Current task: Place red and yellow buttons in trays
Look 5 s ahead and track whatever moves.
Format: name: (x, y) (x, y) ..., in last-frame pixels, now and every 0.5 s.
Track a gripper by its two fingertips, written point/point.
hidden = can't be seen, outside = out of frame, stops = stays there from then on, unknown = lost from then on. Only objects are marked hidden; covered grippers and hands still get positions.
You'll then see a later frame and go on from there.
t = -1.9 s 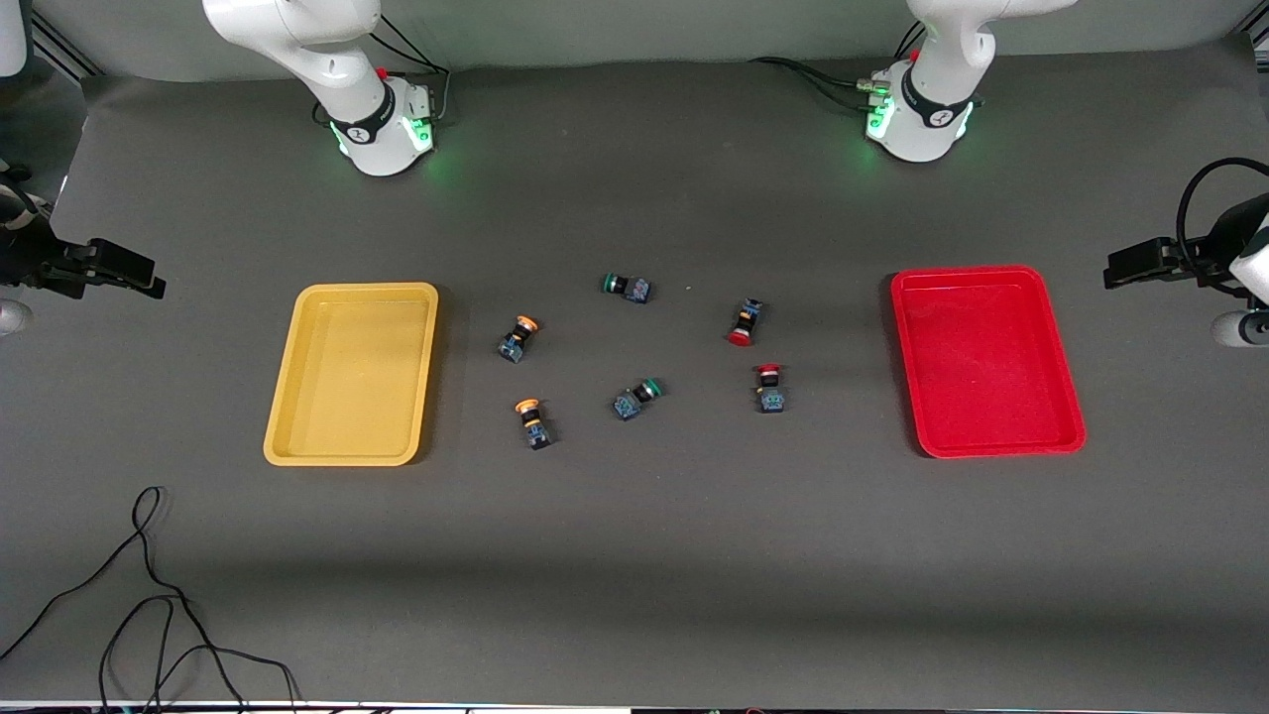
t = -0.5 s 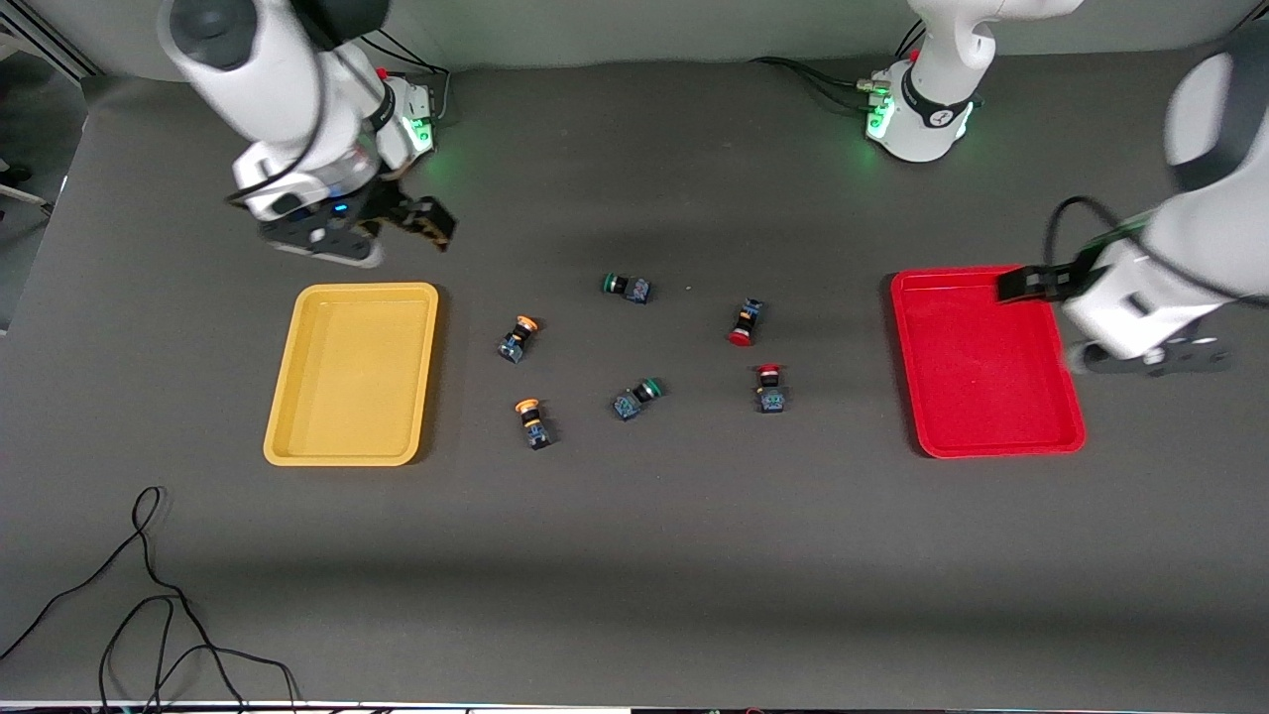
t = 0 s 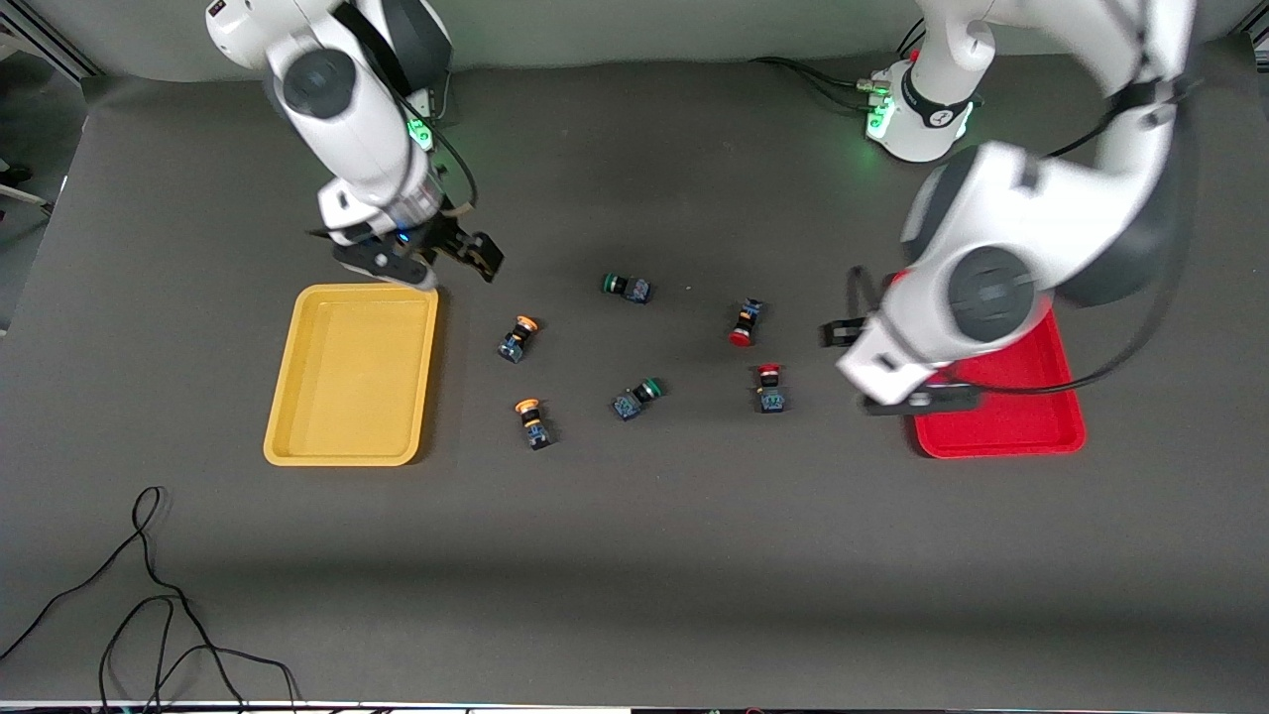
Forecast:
yellow-capped push button: (517, 339) (517, 339) (517, 339) (517, 338) (511, 325) (412, 304) (307, 322) (299, 351) (312, 360) (317, 362) (322, 365)
red-capped push button: (769, 387) (769, 387) hidden (789, 379) (881, 356) (958, 334) (970, 329) stops
robot's left gripper: (844, 339)/(914, 334) (770, 366)/(828, 360) (749, 396)/(797, 390) (762, 398)/(784, 395) (865, 372)/(890, 369) (950, 339)/(975, 338) (957, 329)/(997, 326) (871, 320)/(927, 310) (735, 318)/(784, 303) (721, 324)/(763, 312) (737, 325)/(754, 320)
robot's right gripper: (435, 260)/(490, 276) (484, 313)/(531, 330) (491, 330)/(533, 349) (498, 338)/(527, 351) (504, 342)/(519, 349) (418, 300)/(439, 305) (263, 330)/(284, 330) (297, 364)/(316, 365) (299, 368)/(317, 370) (304, 370)/(329, 371) (279, 388)/(331, 385)

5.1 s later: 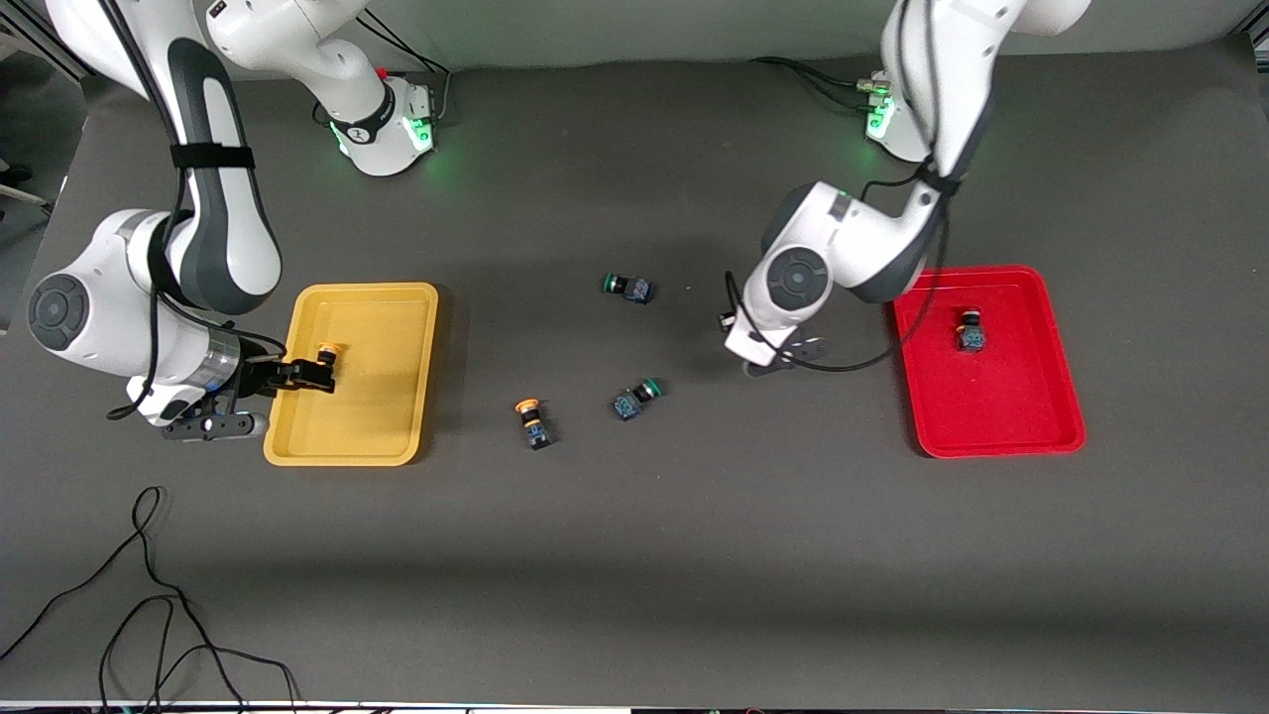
yellow-capped push button: (531, 422) (531, 422) (531, 422) (532, 422) (529, 421) (481, 409) (427, 390) (372, 371) stops
red-capped push button: hidden (921, 328) (1025, 367) (1011, 381) (999, 385) stops
robot's left gripper: (746, 322)/(763, 316) (911, 332)/(932, 327) (1013, 368)/(1034, 367) (1002, 380)/(1021, 381) (1005, 376)/(1063, 377) (1072, 323)/(1150, 324) (1102, 295)/(1189, 295) (1093, 274)/(1180, 275) stops
robot's right gripper: (277, 392)/(331, 388) (401, 397)/(458, 393) (499, 435)/(552, 429) (509, 447)/(552, 444) (531, 443)/(549, 441) (449, 432)/(468, 432) (331, 407)/(350, 406) (349, 385)/(366, 384) (345, 384)/(384, 382) (237, 384)/(294, 383) (152, 358)/(223, 358)

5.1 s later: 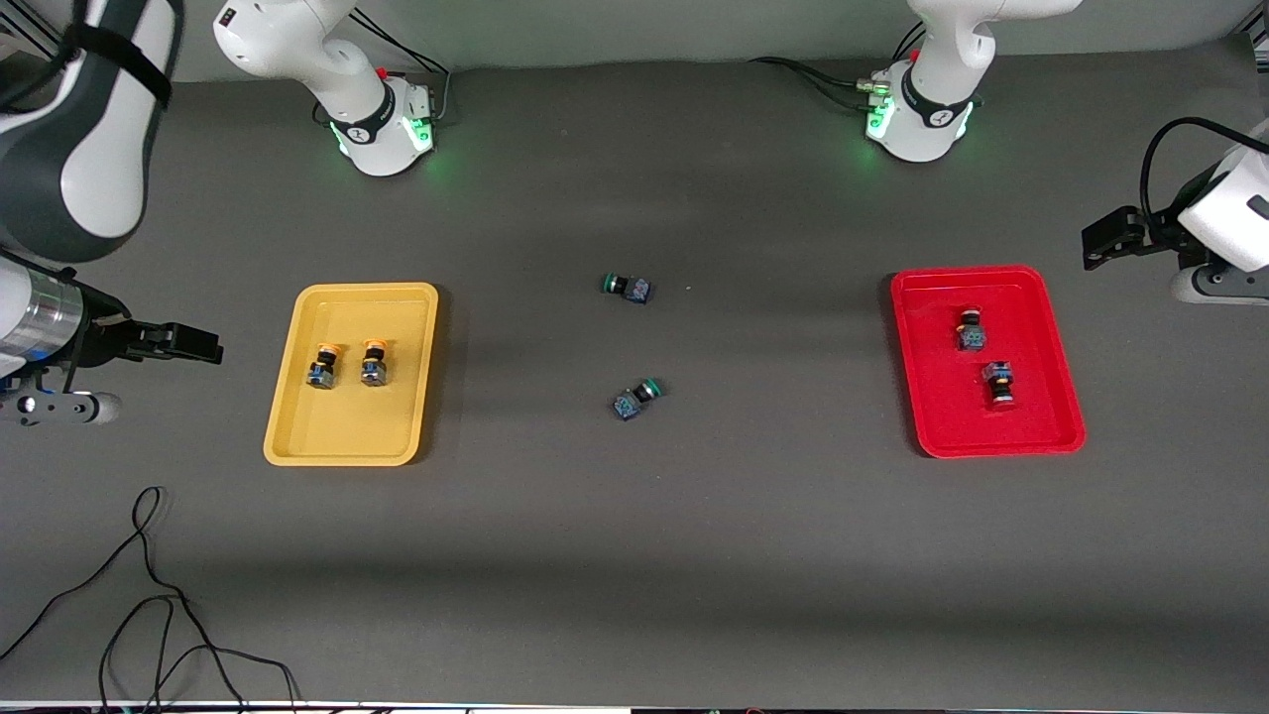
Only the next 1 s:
robot's right gripper: (144, 353)/(217, 355) (83, 331)/(154, 333) (83, 318)/(153, 318)

